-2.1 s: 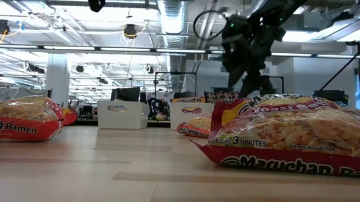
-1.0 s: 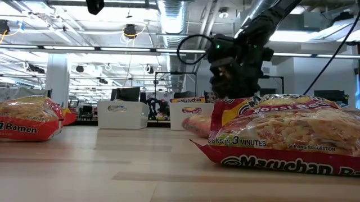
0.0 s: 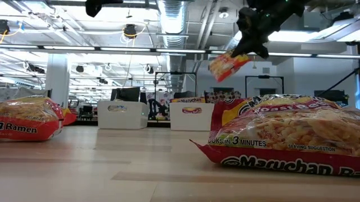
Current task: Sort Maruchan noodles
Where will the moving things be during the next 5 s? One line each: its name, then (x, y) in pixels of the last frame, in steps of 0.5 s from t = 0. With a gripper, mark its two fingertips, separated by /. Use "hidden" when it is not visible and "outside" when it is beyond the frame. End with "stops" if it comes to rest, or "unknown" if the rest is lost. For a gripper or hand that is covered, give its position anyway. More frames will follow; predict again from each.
orange Maruchan ramen packet: (228, 66) (239, 77) (245, 90) (245, 101) hidden hidden hidden hidden hidden hidden hidden
robot's left gripper: (123, 1)/outside (123, 4)/outside (122, 6)/outside (122, 7)/outside (122, 6)/outside (122, 6)/outside (122, 6)/outside (122, 5)/outside (131, 9)/outside outside outside
robot's right gripper: (231, 56)/(231, 56) (245, 70)/(245, 70) (251, 84)/(251, 84) (249, 94)/(249, 94) (254, 104)/(254, 104) (249, 104)/(247, 103) (249, 96)/(246, 92) (233, 70)/(232, 67) (226, 33)/(229, 32) (229, 2)/(233, 6) outside

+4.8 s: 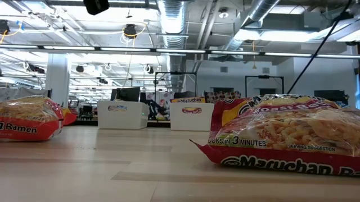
robot's left gripper: outside outside outside outside outside outside outside outside outside outside (101, 4)/outside
robot's right gripper: outside outside outside (306, 1)/(320, 11) outside outside outside outside outside outside outside

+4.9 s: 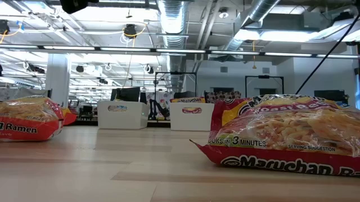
dark red Maruchan ramen packet: hidden (336, 34) (298, 22) (252, 8) (231, 4) (218, 3) (214, 8) (208, 9) (200, 7) (197, 7) (195, 15)
robot's left gripper: (98, 1)/outside (105, 10)/outside (147, 6)/outside outside outside outside (198, 3)/outside (198, 4)/outside (197, 4)/outside outside (193, 3)/(193, 3)
robot's right gripper: outside outside (298, 6)/(298, 6) outside outside outside outside outside outside outside outside/(203, 0)

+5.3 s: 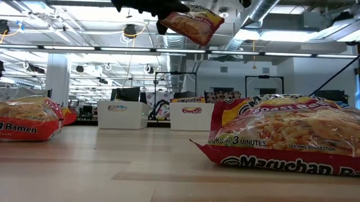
dark red Maruchan ramen packet: (192, 24) (186, 33) (189, 61) (191, 77) (189, 88) (189, 97) (188, 102) (188, 106) (187, 108) stops
robot's left gripper: (188, 10)/(188, 10) (181, 24)/(181, 24) (189, 53)/(189, 53) (189, 68)/(189, 68) (182, 75)/(182, 75) (186, 83)/(186, 83) (186, 89)/(186, 89) (186, 94)/(188, 90) (184, 94)/(185, 92) (185, 96)/(187, 92) (180, 95)/(183, 87)
robot's right gripper: outside outside outside/(229, 7) (225, 2)/(230, 10) (225, 2)/(230, 10) (224, 1)/(229, 10) (224, 1)/(229, 10) (224, 1)/(229, 10) (225, 2)/(229, 11) (226, 6)/(231, 15) (226, 6)/(231, 15)

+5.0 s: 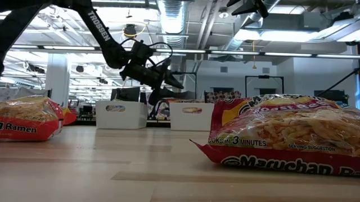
orange Maruchan ramen packet: (27, 118) (27, 118) (27, 118) (27, 118) (27, 118) (27, 118) (27, 118) (27, 118) (26, 120) (25, 121) (38, 112)
robot's left gripper: (180, 95)/(183, 87) (179, 71)/(179, 62) (167, 19)/(165, 8) (137, 10)/outside (91, 21)/(91, 4) (54, 44)/(53, 28) (43, 72)/(40, 57) (44, 96)/(40, 83) (34, 109)/(29, 97) (23, 122)/(18, 115) (32, 113)/(32, 113)
robot's right gripper: (226, 6)/(231, 15) (226, 6)/(231, 15) (226, 6)/(231, 14) (225, 3)/(229, 12) outside outside outside/(204, 2) outside stops

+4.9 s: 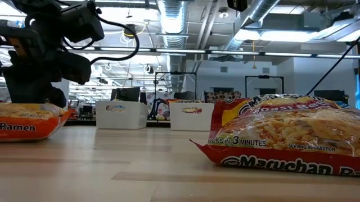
orange Maruchan ramen packet: (25, 121) (74, 88) (133, 51) (152, 43) (160, 41) (159, 45) (161, 43) (163, 41) (164, 41) (166, 39) (167, 39)
robot's left gripper: (23, 117)/(23, 117) (73, 78)/(73, 78) (128, 38)/(128, 38) (149, 28)/(149, 28) (155, 32)/(155, 32) (154, 34)/(154, 34) (154, 33)/(154, 33) (158, 29)/(158, 29) (157, 31)/(157, 31) (160, 28)/(160, 28) (160, 28)/(160, 28)
robot's right gripper: outside outside outside/(200, 6) outside/(190, 6) (171, 3)/(176, 18) (162, 13)/(167, 29) (166, 14)/(171, 29) (164, 18)/(169, 33) (167, 16)/(171, 32) (168, 19)/(173, 35) (166, 16)/(171, 33)

